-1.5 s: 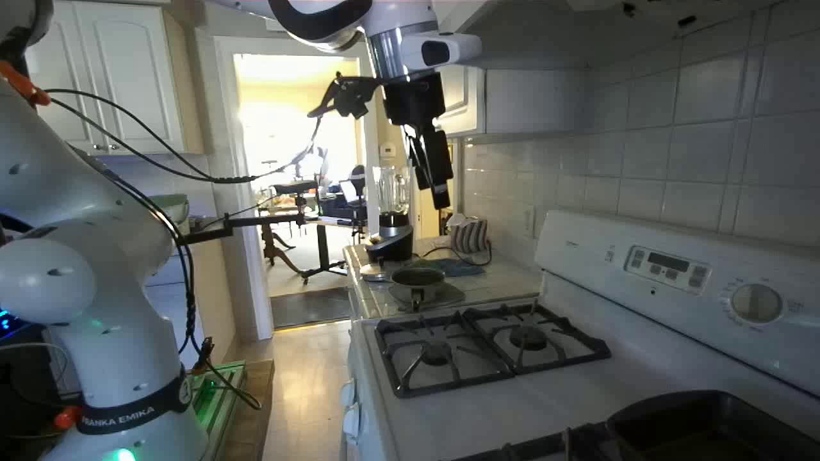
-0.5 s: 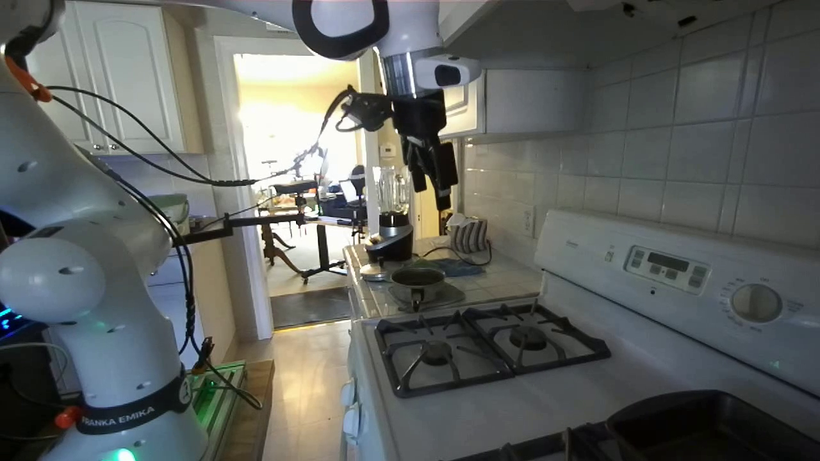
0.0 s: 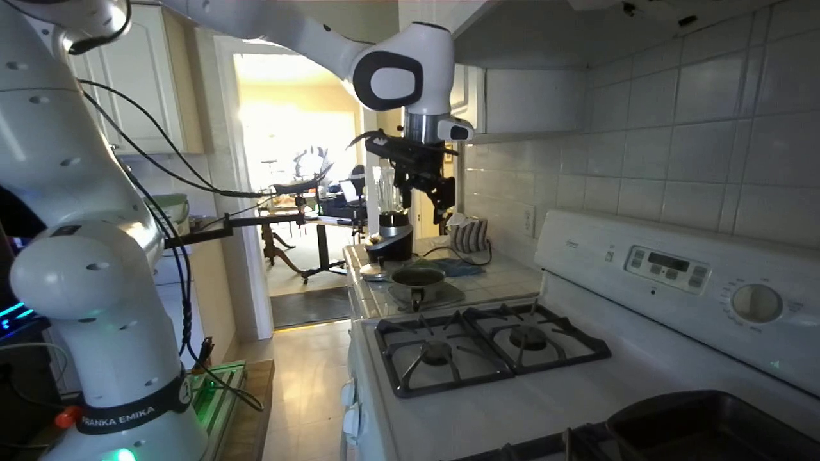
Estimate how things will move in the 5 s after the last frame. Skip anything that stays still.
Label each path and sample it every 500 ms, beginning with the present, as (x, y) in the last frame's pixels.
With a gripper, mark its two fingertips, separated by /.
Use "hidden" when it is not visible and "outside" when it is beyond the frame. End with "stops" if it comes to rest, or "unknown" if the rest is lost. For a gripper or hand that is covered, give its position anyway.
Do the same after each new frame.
gripper: (438, 223)/(410, 209) (436, 233)/(406, 222) (432, 236)/(403, 225) (437, 234)/(409, 223) (452, 229)/(425, 220) (442, 235)/(417, 225) (442, 243)/(417, 232) (440, 248)/(416, 239) (441, 249)/(417, 241) (458, 246)/(435, 239) (452, 250)/(429, 243)

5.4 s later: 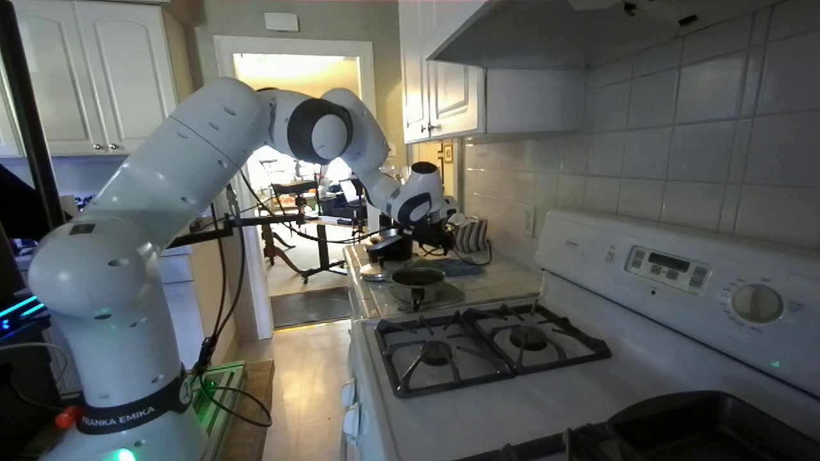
metal pot lid with knob: (379, 271) (379, 271) (379, 271) (379, 271) (379, 271) (381, 271) (385, 271) (391, 272) (398, 273) (402, 273) (406, 273)
green cloth: (429, 266) (429, 266) (429, 266) (429, 266) (429, 266) (430, 266) (435, 266) (442, 265) (449, 264) stops
gripper: (446, 254)/(423, 246) (447, 258)/(425, 252) (448, 263)/(426, 257) (448, 267)/(427, 261) (447, 272)/(429, 268) (444, 269)/(439, 267) (446, 261)/(445, 261) (451, 258)/(450, 257) (460, 254)/(459, 254) (464, 254)/(464, 254) (466, 251)/(455, 248)

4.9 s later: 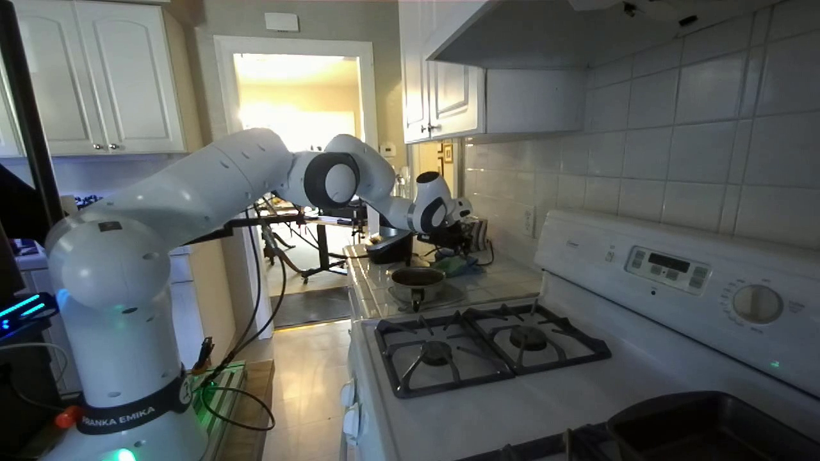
metal pot lid with knob: (406, 273) (406, 273) (406, 273) (406, 273) (406, 273) (406, 273) (406, 273) (409, 272) (420, 261) (442, 245) (468, 239)
gripper: (467, 253)/(457, 250) (463, 245)/(443, 240) (446, 255)/(425, 249) (428, 257)/(406, 249) (424, 260)/(403, 252) (420, 261)/(399, 253) (415, 260)/(403, 256) (415, 260)/(409, 258) (424, 248)/(417, 246) (444, 233)/(438, 231) (472, 228)/(465, 227)

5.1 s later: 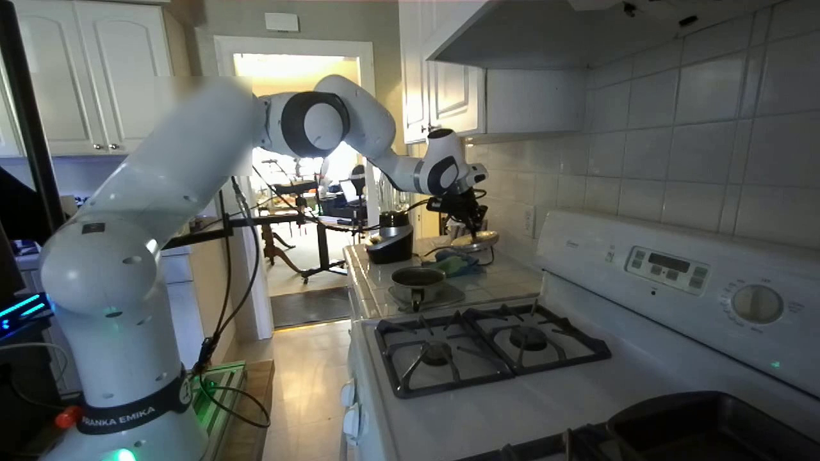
metal pot lid with knob: (475, 238) (481, 254) (487, 269) (488, 279) stops
green cloth: (452, 264) (452, 264) (452, 264) (452, 264) (452, 264) (452, 264) (452, 264) (449, 264) (437, 259) (416, 260) (403, 266)
gripper: (477, 229)/(471, 228) (491, 247)/(485, 245) (494, 261)/(488, 259) (493, 267)/(487, 265) (494, 264)/(481, 259) (475, 259)/(454, 252) (457, 267)/(443, 261) (447, 261)/(444, 259) (436, 248)/(435, 248) (417, 248)/(416, 247) (406, 255)/(405, 255)

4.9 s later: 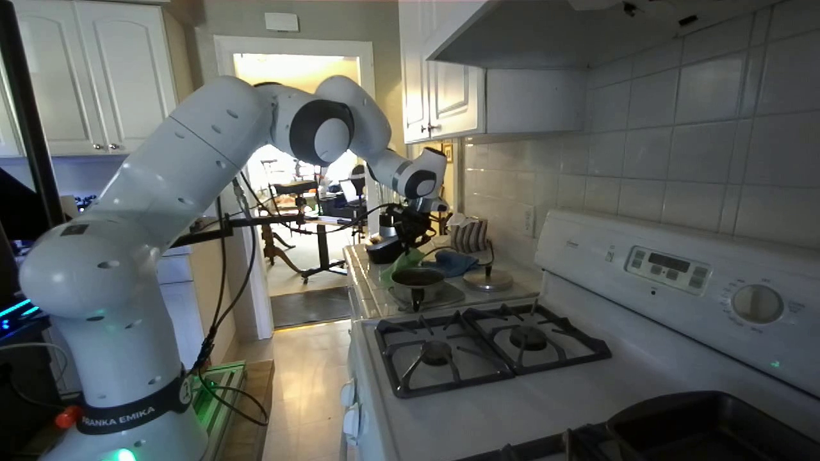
gripper: (408, 254)/(407, 254) (403, 259)/(402, 259) (407, 261)/(402, 258) (424, 252)/(407, 243) (438, 255)/(415, 249) (444, 257)/(420, 256) (453, 252)/(430, 253) (452, 265)/(437, 266) (444, 270)/(441, 270) (442, 263)/(442, 263) (449, 246)/(448, 246)

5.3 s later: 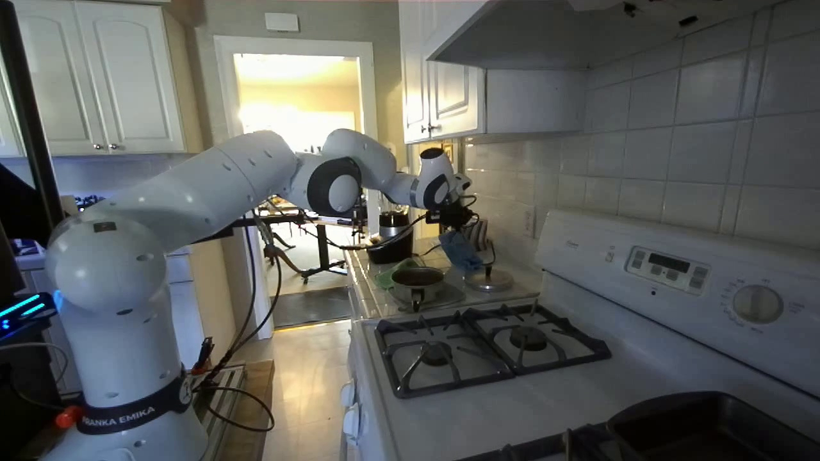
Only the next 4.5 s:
blue cloth: (461, 252) (469, 246) (475, 241) (503, 236) (501, 240) (503, 244) (516, 253) (517, 262) (517, 271) (519, 279)
gripper: (460, 231)/(459, 231) (476, 218)/(475, 219) (484, 209)/(483, 210) (494, 196)/(494, 197) (495, 194)/(495, 195) (502, 200)/(502, 200) (513, 209)/(512, 209) (517, 220)/(517, 220) (521, 233)/(521, 233) (525, 247)/(525, 247)

